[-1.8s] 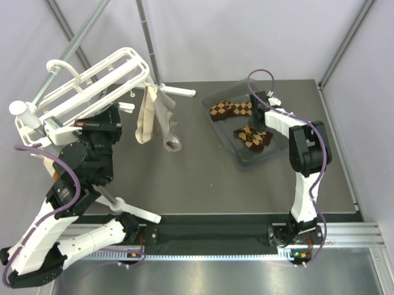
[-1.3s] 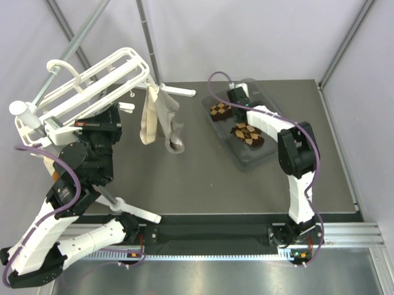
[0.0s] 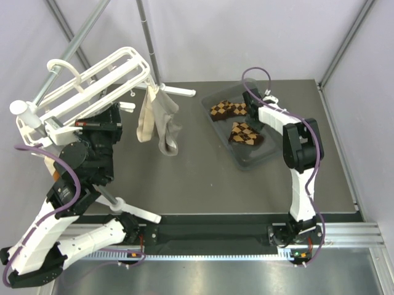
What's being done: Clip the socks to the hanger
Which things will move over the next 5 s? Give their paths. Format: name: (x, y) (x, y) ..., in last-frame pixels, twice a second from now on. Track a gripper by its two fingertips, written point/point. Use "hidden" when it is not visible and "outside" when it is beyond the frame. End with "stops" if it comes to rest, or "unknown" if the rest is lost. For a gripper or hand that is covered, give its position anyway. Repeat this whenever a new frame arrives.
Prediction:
brown argyle sock: (245, 134) (245, 133) (246, 131) (252, 125) (258, 120) (252, 130) (252, 132) (252, 133) (253, 137) (228, 139) (191, 142)
robot's right gripper: (250, 126)/(257, 130) (253, 124)/(253, 124) (255, 109)/(255, 109) (271, 60)/(272, 60) (265, 91)/(265, 90) (244, 116)/(251, 114) (246, 122)/(257, 119) (241, 125)/(251, 124) (246, 124)/(247, 124) (241, 115)/(242, 115) (184, 141)/(184, 140)

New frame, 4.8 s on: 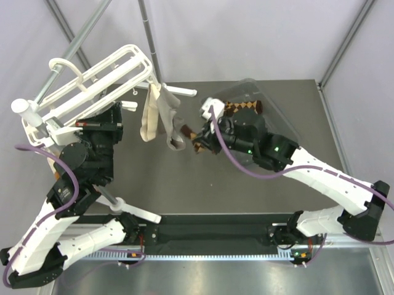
brown argyle sock: (196, 140) (179, 145) (162, 141) (162, 131) (158, 129) (152, 129) (147, 125) (149, 112) (152, 99) (164, 86) (133, 111)
white clip hanger: (87, 93) (87, 92) (89, 91) (89, 91) (89, 90) (84, 91) (75, 97) (82, 87) (89, 78) (96, 70) (87, 76)
grey socks with cream cuffs: (162, 116) (159, 116) (160, 114) (161, 113) (158, 112) (159, 113) (154, 122) (152, 105) (150, 88) (149, 80) (151, 83)
orange socks with cream cuffs: (63, 172) (63, 171) (65, 171) (65, 171) (66, 170) (64, 172) (59, 178) (73, 168) (88, 158) (135, 167) (111, 160)
robot's left gripper: (119, 104)/(119, 104) (119, 104)/(119, 104) (120, 103)/(120, 103) (121, 103)/(121, 103) (122, 102)/(122, 102) (129, 115)/(133, 103) (126, 126)/(132, 118) (148, 139)/(158, 137) (163, 146)/(175, 146) (156, 140)/(168, 141) (154, 99)/(163, 101)
robot's right gripper: (195, 136)/(196, 136) (169, 132)/(169, 131) (154, 123)/(154, 122) (154, 112)/(154, 111) (149, 109)/(149, 108) (142, 111)/(142, 110) (140, 111)/(141, 110) (148, 95)/(148, 94) (150, 82)/(151, 81) (159, 68)/(161, 65) (155, 87)/(166, 76)

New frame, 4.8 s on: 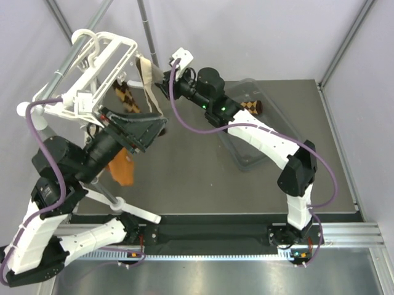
brown argyle sock: (134, 106) (131, 120) (130, 122) (131, 121) (135, 116) (126, 118) (135, 114) (134, 125) (131, 123) (129, 122) (142, 91)
grey socks with cream cuffs: (151, 81) (151, 86) (163, 100) (163, 100) (160, 89) (134, 100) (153, 80) (154, 94) (162, 102) (165, 109) (172, 83)
orange socks with cream cuffs: (117, 161) (99, 159) (90, 155) (95, 158) (113, 166) (116, 171) (119, 166) (107, 169) (88, 164) (81, 157) (87, 156)
robot's left gripper: (157, 114)/(166, 117) (150, 82)/(159, 83) (125, 79)/(128, 78) (128, 86)/(133, 85) (134, 83)/(144, 82) (144, 73)/(153, 72) (124, 72)/(122, 71) (116, 73)/(113, 72) (116, 75)/(113, 73) (123, 79)/(124, 77) (130, 83)/(133, 82)
robot's right gripper: (156, 82)/(164, 74) (140, 126)/(150, 103) (119, 120)/(126, 107) (140, 84)/(147, 80) (154, 85)/(165, 78) (139, 108)/(148, 89) (101, 132)/(109, 114) (85, 117)/(90, 106) (82, 125)/(90, 110) (95, 122)/(104, 112) (128, 89)/(137, 81)

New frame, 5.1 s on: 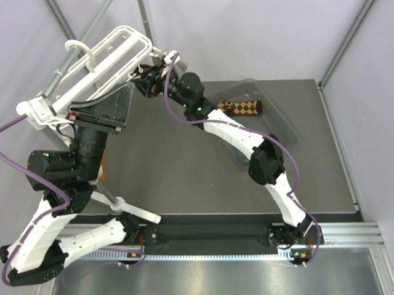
brown argyle sock: (147, 79) (144, 112) (128, 131) (131, 99) (111, 92) (104, 106) (120, 116) (106, 122) (109, 122) (108, 116) (112, 120)
white clip hanger: (91, 74) (89, 79) (88, 83) (91, 76) (92, 79) (92, 83) (94, 85) (92, 80) (92, 81) (90, 82) (90, 85)
grey socks with cream cuffs: (175, 73) (154, 80) (131, 85) (146, 80) (109, 81) (77, 101) (98, 114) (80, 114) (85, 112) (72, 111) (62, 125)
orange socks with cream cuffs: (87, 157) (111, 163) (111, 169) (118, 162) (148, 131) (169, 106) (174, 115) (173, 133) (154, 137) (171, 126) (169, 116)
robot's left gripper: (128, 82)/(132, 82) (137, 66)/(142, 65) (132, 66)/(135, 64) (120, 72)/(122, 70) (130, 73)/(135, 73) (135, 77)/(141, 76) (143, 77)/(152, 77) (147, 78)/(157, 77) (147, 77)/(157, 76) (133, 80)/(137, 79) (123, 81)/(126, 80)
robot's right gripper: (131, 81)/(140, 74) (142, 110)/(152, 97) (115, 166)/(115, 142) (112, 161)/(113, 159) (142, 119)/(144, 117) (165, 94)/(169, 90) (172, 104)/(187, 91) (177, 112)/(192, 90) (139, 129)/(147, 111) (142, 104)/(152, 92) (141, 116)/(151, 95)

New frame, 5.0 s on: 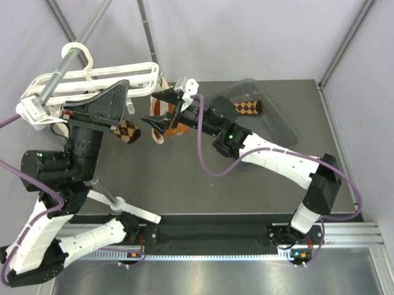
brown argyle sock: (113, 120) (109, 116) (106, 112) (103, 121) (109, 118) (111, 116) (107, 116) (104, 113) (103, 115) (98, 116) (99, 118)
white clip hanger: (90, 85) (88, 85) (86, 86) (87, 86) (87, 86) (88, 87) (85, 87) (81, 87) (86, 86) (86, 88) (89, 89)
grey socks with cream cuffs: (62, 126) (60, 128) (58, 129) (75, 126) (69, 126) (67, 126) (61, 128) (56, 130) (60, 132) (66, 140) (68, 138)
orange socks with cream cuffs: (169, 116) (164, 125) (159, 134) (173, 123) (164, 127) (171, 131) (168, 130) (168, 130) (167, 123) (168, 124) (164, 125)
robot's left gripper: (123, 81)/(126, 80) (124, 82)/(127, 81) (120, 84)/(123, 82) (119, 85)/(124, 83) (125, 87)/(130, 84) (120, 95)/(125, 91) (120, 103)/(126, 99) (124, 111)/(130, 110) (138, 126)/(145, 127) (127, 116)/(134, 113) (135, 110)/(143, 106)
robot's right gripper: (140, 116)/(151, 95) (128, 116)/(135, 92) (114, 130)/(120, 106) (123, 124)/(131, 102) (119, 128)/(124, 107) (119, 114)/(121, 108) (119, 114)/(121, 110) (123, 117)/(125, 113) (135, 107)/(136, 104) (141, 110)/(142, 107) (145, 110)/(145, 107)

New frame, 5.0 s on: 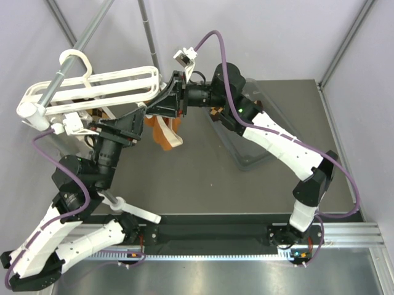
brown argyle sock: (98, 118) (100, 119) (107, 128) (106, 134) (103, 135) (107, 139) (100, 139) (109, 139) (101, 137) (106, 137) (103, 137)
brown argyle sock: (235, 109) (235, 109) (235, 109) (235, 109) (235, 109) (235, 109) (233, 109) (248, 104) (246, 129) stops
white clip hanger: (89, 88) (89, 91) (86, 98) (83, 103) (84, 104) (87, 104) (86, 104) (86, 104) stops
grey socks with cream cuffs: (68, 138) (69, 138) (67, 147) (58, 158) (62, 158) (62, 161) (59, 162) (58, 162) (57, 163) (55, 158) (55, 162)
robot's left gripper: (135, 110)/(143, 107) (137, 106)/(142, 103) (141, 104)/(141, 104) (141, 105)/(142, 105) (139, 106)/(140, 105) (145, 102)/(146, 101) (143, 103)/(144, 103) (143, 105)/(144, 104) (142, 107)/(143, 106) stops
robot's right gripper: (145, 110)/(145, 107) (145, 111)/(145, 108) (145, 110)/(145, 107) (171, 106)/(179, 94) (232, 83)/(246, 85) (218, 104)/(227, 104) (219, 108)/(219, 108) (250, 95)/(250, 95) (246, 144)/(248, 145) (241, 131)/(250, 131) (240, 144)/(248, 141)

